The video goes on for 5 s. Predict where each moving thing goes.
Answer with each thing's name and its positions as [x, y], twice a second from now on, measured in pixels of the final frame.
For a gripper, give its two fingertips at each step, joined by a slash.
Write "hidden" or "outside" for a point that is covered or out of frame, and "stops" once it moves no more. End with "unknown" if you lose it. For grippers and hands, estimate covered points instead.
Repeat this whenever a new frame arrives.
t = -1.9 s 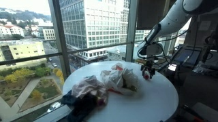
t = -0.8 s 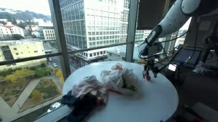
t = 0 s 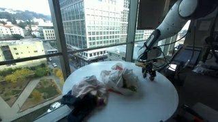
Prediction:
small red and white toy: [151, 77] [150, 77] [150, 77] hidden hidden hidden hidden hidden [131, 77] [127, 75] [123, 74]
gripper: [153, 81]/[146, 78] [154, 82]/[147, 79] [153, 82]/[149, 80] [152, 82]/[149, 81] [151, 79]/[146, 78] [149, 71]/[144, 70] [144, 76]/[138, 75] [138, 83]/[132, 83] [135, 82]/[129, 82] [130, 82]/[124, 82] [126, 80]/[120, 80]

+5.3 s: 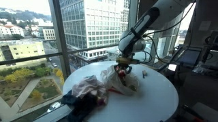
gripper: [124, 78]/[119, 77] [125, 77]/[117, 76] [128, 77]/[117, 76] [135, 75]/[124, 75] [140, 75]/[128, 75] [144, 79]/[133, 81] [138, 79]/[128, 83] [138, 78]/[128, 83] [136, 81]/[127, 88] [136, 79]/[128, 86] [135, 82]/[131, 85]

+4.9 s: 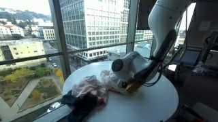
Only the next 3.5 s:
white plastic bag with red print: [120, 81] [122, 81] [123, 81] [125, 81] [128, 80] [128, 78] [131, 80] [134, 82]
gripper: [135, 81]/[130, 85] [138, 82]/[137, 83] [144, 82]/[142, 82] [148, 78]/[147, 79] [146, 72]/[145, 73] [146, 66]/[145, 67] [154, 67]/[152, 68] [151, 67]/[143, 70]

